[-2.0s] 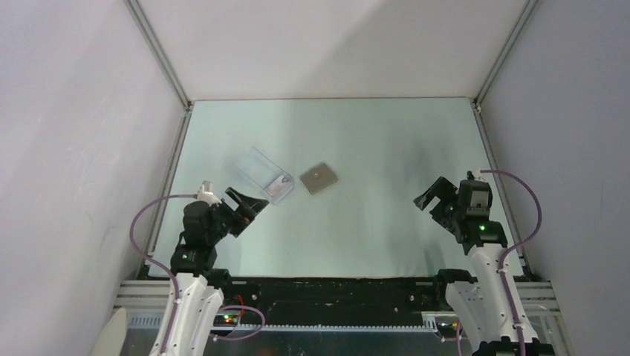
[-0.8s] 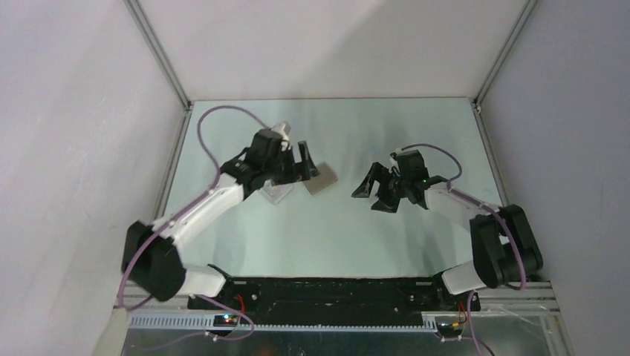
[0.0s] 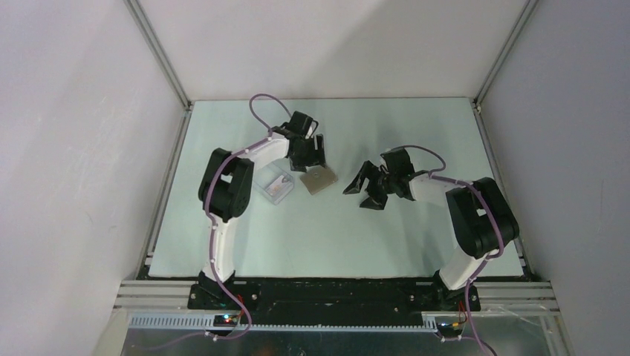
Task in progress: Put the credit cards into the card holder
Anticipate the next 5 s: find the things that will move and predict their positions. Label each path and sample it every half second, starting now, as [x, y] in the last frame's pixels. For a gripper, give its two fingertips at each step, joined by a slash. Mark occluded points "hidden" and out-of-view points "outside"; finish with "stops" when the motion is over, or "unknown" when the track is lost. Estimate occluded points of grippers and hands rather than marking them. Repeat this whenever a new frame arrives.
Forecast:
taupe card holder wallet: [318, 179] [322, 184] [323, 183] [325, 183] [332, 192] [342, 200] [355, 214] [361, 221] stops
robot's left gripper: [308, 171]/[326, 167] [316, 198]/[333, 193] [314, 200]/[332, 193] [311, 185]/[326, 178] [322, 199]/[329, 196] [317, 199]/[330, 195] [323, 211]/[342, 210] [335, 220]/[357, 221] [339, 222]/[357, 223] [317, 230]/[329, 229] [308, 225]/[328, 220]
robot's right gripper: [345, 192]/[360, 204] [348, 195]/[358, 204] [342, 185]/[350, 193] [333, 177]/[341, 184] [336, 198]/[338, 200] [350, 195]/[350, 195] [364, 220]/[364, 220] stops

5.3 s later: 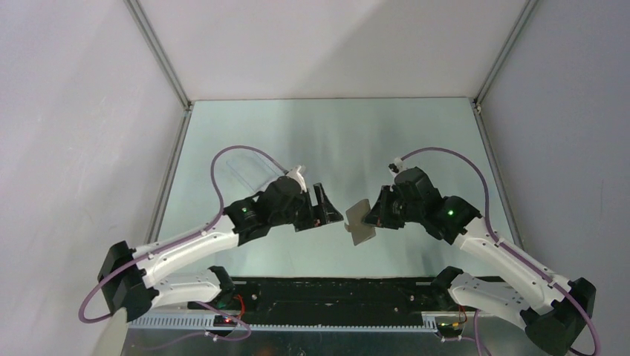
taupe card holder wallet: [360, 222] [360, 223] [359, 223] [358, 223] [347, 223] [341, 231] [338, 243] [338, 247] [338, 247] [331, 245] [336, 230]
robot's left gripper: [322, 222]/[341, 217] [337, 228]/[348, 226] [341, 225]/[345, 224] [343, 226]/[346, 225] [342, 218]/[342, 218] [322, 207]/[322, 207] [331, 224]/[331, 224] [334, 226]/[334, 226] [333, 221]/[333, 221] [333, 217]/[333, 217] [298, 192]/[319, 205]
robot's right gripper: [365, 221]/[365, 221] [365, 222]/[365, 222] [364, 223]/[364, 223] [364, 222]/[364, 222] [359, 219]/[367, 220] [360, 207]/[382, 210] [360, 222]/[371, 204] [355, 252]/[349, 220] [337, 254]/[334, 228] [332, 225]/[332, 225] [344, 208]/[344, 208]

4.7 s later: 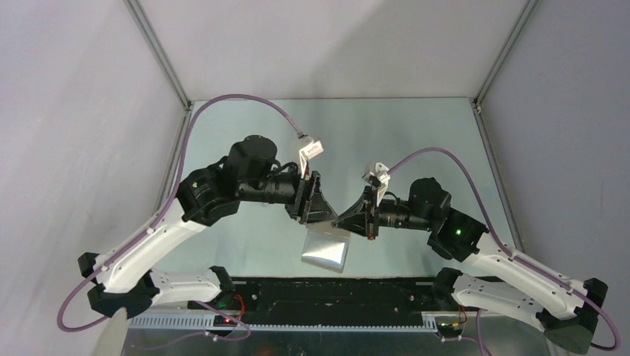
taupe card holder wallet: [327, 245] [343, 218] [350, 212] [351, 212] [351, 213] [352, 214] [353, 216] [353, 219] [353, 222] stops
robot's left gripper: [330, 207]/[337, 215] [293, 197]/[312, 205] [305, 209]/[320, 213] [313, 207]/[325, 209] [318, 211]/[326, 212] [321, 213]/[327, 214] [319, 210]/[326, 211] [325, 219]/[331, 220] [325, 216]/[334, 218] [340, 207]/[350, 211] [345, 213]/[345, 214]
robot's right gripper: [332, 221]/[332, 221] [354, 196]/[354, 196] [365, 188]/[365, 188] [364, 190]/[364, 190] [364, 190]/[364, 190] [363, 191]/[363, 191] [363, 193]/[363, 193] [363, 195]/[363, 195] [361, 200]/[361, 200] [358, 205]/[358, 205] [357, 200]/[357, 200]

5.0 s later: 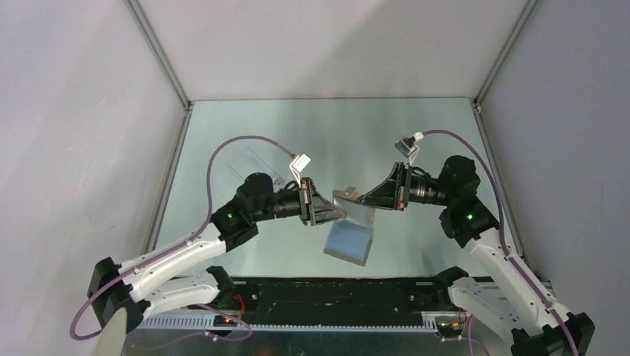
taupe card holder wallet: [350, 226] [355, 222] [355, 218] [356, 213] [361, 207] [363, 207] [358, 209] [354, 210] [352, 210] [349, 212] [351, 223]
robot's left gripper: [345, 213]/[346, 214] [343, 213]/[343, 213] [344, 213]/[344, 213] [336, 213]/[343, 217] [352, 224]/[355, 226] [357, 227]/[357, 227] [349, 229]/[349, 229] [344, 228]/[344, 228] [339, 227]/[339, 227] [324, 218]/[330, 224] [313, 202]/[326, 212]
robot's right gripper: [357, 200]/[357, 200] [368, 193]/[371, 194] [354, 212]/[358, 212] [357, 202]/[357, 202] [360, 196]/[360, 196] [362, 196]/[362, 196] [359, 201]/[359, 201] [354, 211]/[354, 211] [350, 214]/[350, 214] [352, 212]/[352, 212] [355, 219]/[355, 219]

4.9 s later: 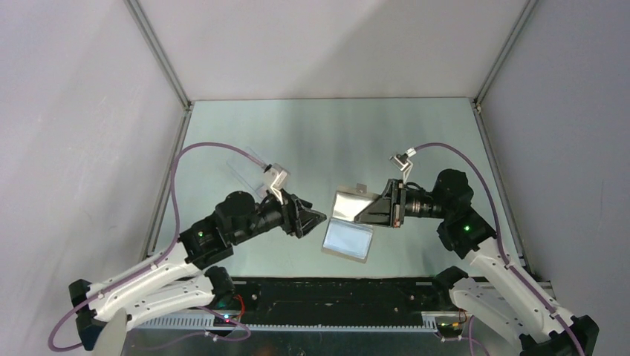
taupe card holder wallet: [350, 223] [351, 225] [354, 216] [354, 207] [352, 201] [351, 202] [351, 213] [351, 225] [352, 232] [354, 232] [354, 241]
robot's left gripper: [312, 204]/[325, 214] [314, 200]/[327, 212] [340, 217]/[349, 226] [348, 219]/[348, 219] [347, 213]/[347, 213] [335, 207]/[335, 207] [344, 228]/[344, 228] [349, 231]/[349, 231] [352, 231]/[352, 231] [353, 231]/[353, 231] [347, 243]/[347, 243]
robot's right gripper: [355, 218]/[355, 218] [355, 218]/[355, 218] [358, 208]/[358, 208] [359, 205]/[359, 205] [357, 205]/[357, 205] [360, 201]/[364, 206] [368, 205]/[380, 211] [369, 213]/[380, 216] [357, 225]/[367, 227] [360, 224]/[369, 226] [376, 205]/[388, 209]

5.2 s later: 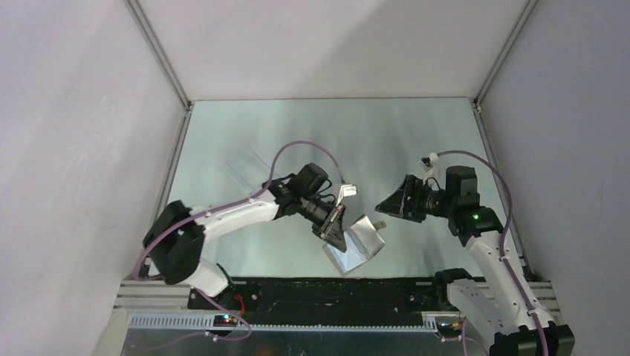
clear plastic tray: [255, 176] [255, 176] [255, 176] [255, 176] [255, 176] [255, 176] [257, 176] [273, 178] [289, 180] [294, 181] [294, 181]
white credit cards: hidden hidden [270, 189] [270, 189] [270, 189] [270, 189] [272, 189] [290, 188] [307, 187] [313, 187] [313, 187]
robot's left gripper: [346, 249]/[346, 249] [347, 249]/[348, 249] [327, 219]/[341, 231] [289, 193]/[311, 201] [258, 180]/[281, 178] [269, 187]/[282, 186] [281, 188]/[285, 188] [306, 183]/[307, 183] [327, 176]/[329, 176] [325, 174]/[335, 172] [293, 180]/[301, 177]
robot's right gripper: [377, 207]/[389, 212] [381, 211]/[396, 216] [381, 214]/[396, 218] [363, 218]/[380, 221] [349, 216]/[368, 217] [352, 222]/[369, 223] [356, 224]/[374, 225] [363, 226]/[371, 226] [369, 236]/[377, 237] [370, 232]/[382, 233] [346, 203]/[360, 205]

